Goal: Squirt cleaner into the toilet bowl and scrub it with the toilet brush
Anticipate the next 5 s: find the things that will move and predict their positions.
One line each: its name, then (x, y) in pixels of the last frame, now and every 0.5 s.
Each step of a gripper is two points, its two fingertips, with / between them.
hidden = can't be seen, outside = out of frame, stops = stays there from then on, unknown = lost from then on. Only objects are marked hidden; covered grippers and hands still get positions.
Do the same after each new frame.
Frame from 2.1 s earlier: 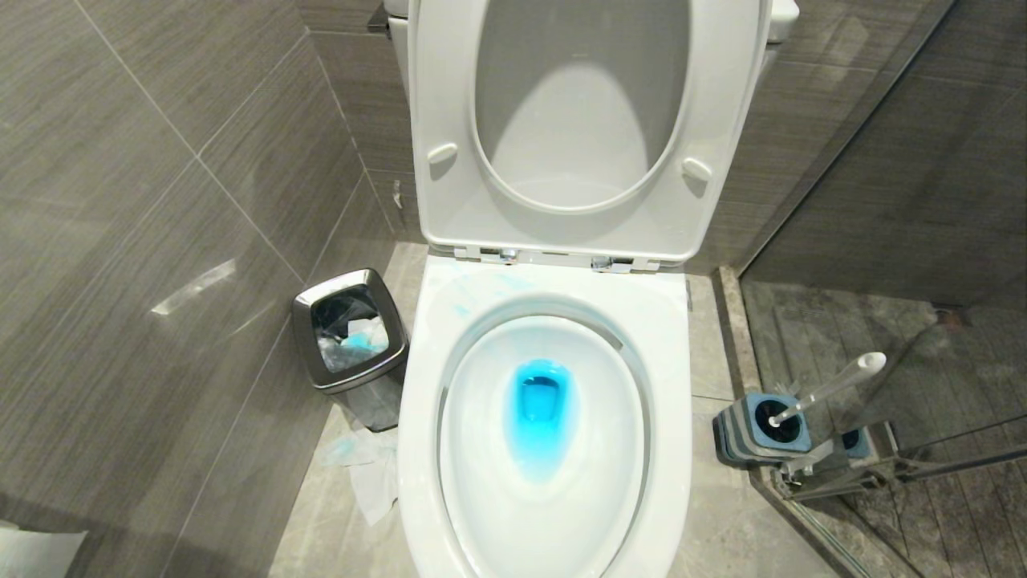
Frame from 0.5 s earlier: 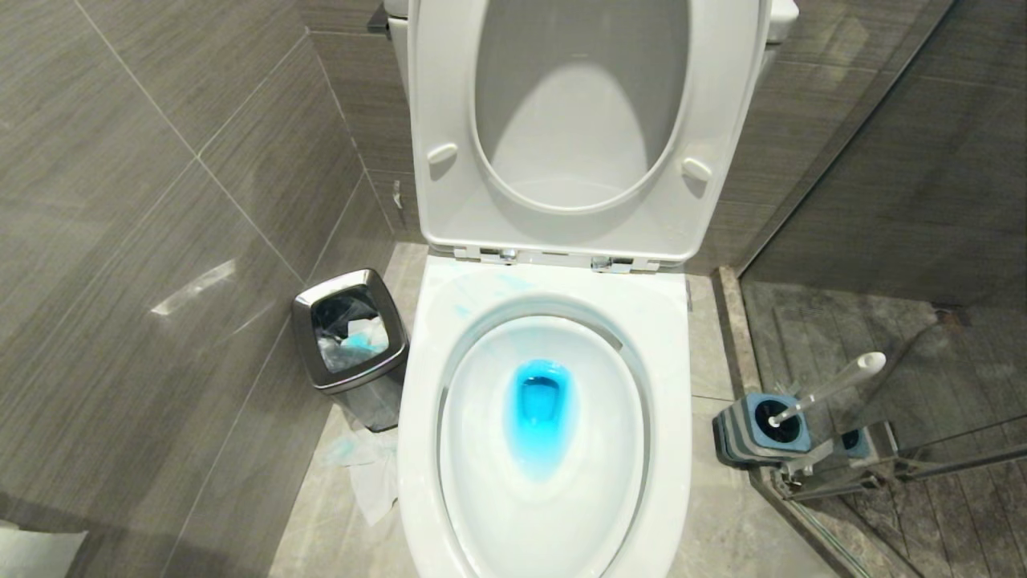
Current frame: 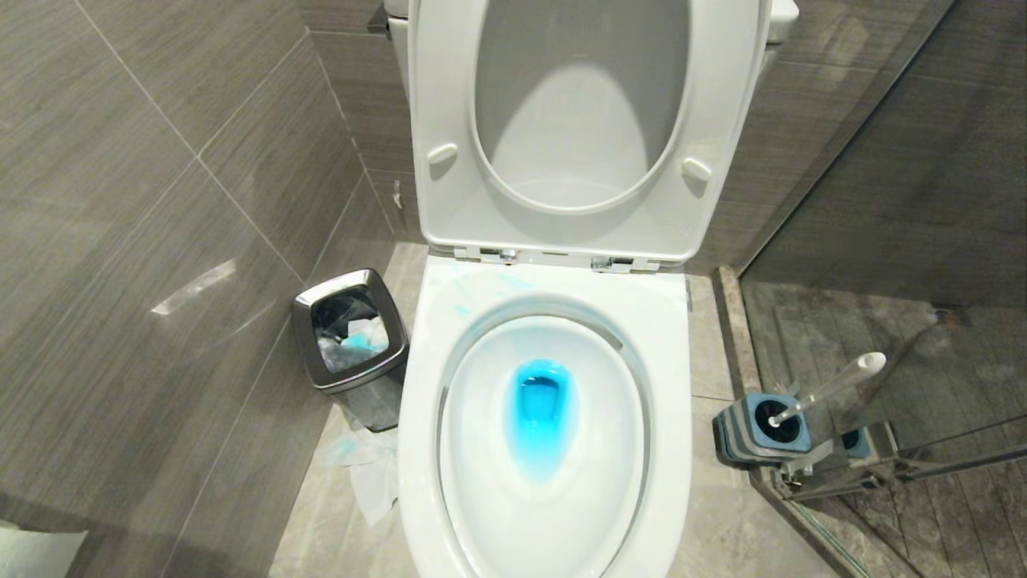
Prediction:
white toilet lid with seat: (581, 106) (581, 106) (581, 106) (581, 106) (583, 100) (592, 87) (602, 75) stops
white tissue: (35, 554) (35, 554) (35, 554) (35, 554) (29, 559) (10, 568) hidden hidden hidden hidden hidden

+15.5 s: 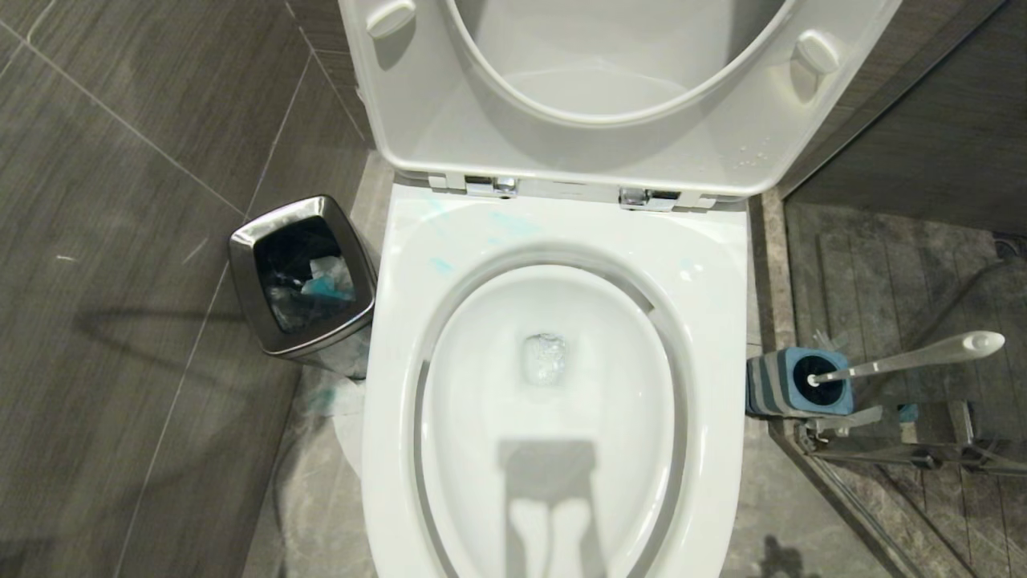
white toilet lid with seat: (607, 71) (607, 71) (607, 71) (607, 71) (607, 71) (607, 71) (607, 71) (618, 71) (627, 71) (614, 76) (583, 85)

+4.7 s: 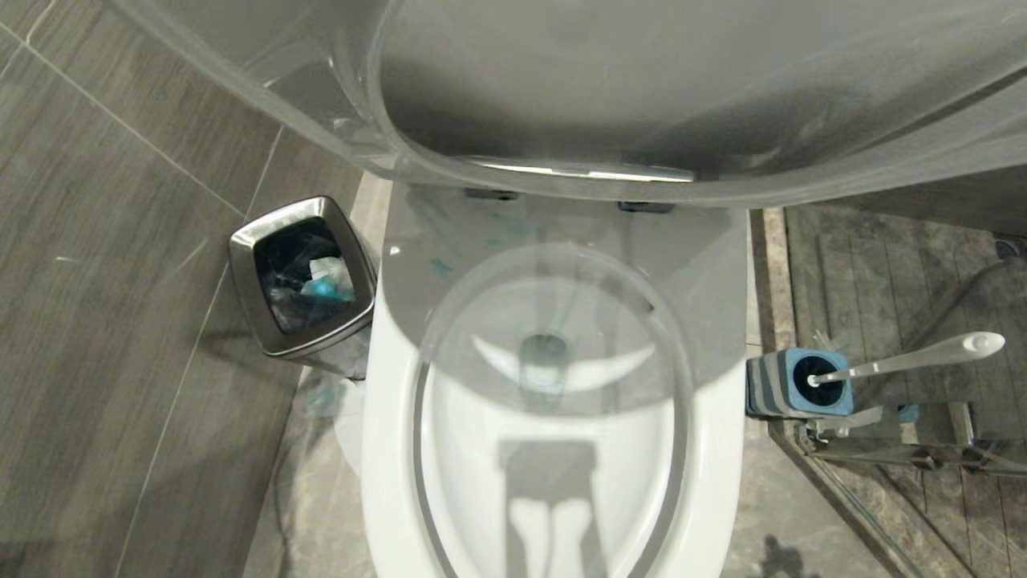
white toilet lid with seat: (610, 77) (577, 87) (575, 90) (575, 90) (575, 90) (575, 90) (575, 90) (575, 90) (575, 90) (592, 84) (608, 78)
white tissue: hidden hidden (13, 79) (78, 129) (140, 162) (179, 199) (190, 258) (198, 219) (206, 179) (224, 150) (247, 132)
left gripper: outside outside outside outside (82, 154)/(83, 170) (128, 193)/(129, 207) (142, 251)/(142, 265) (147, 217)/(149, 231) (153, 182)/(155, 197) (167, 153)/(169, 168) (195, 137)/(196, 151)

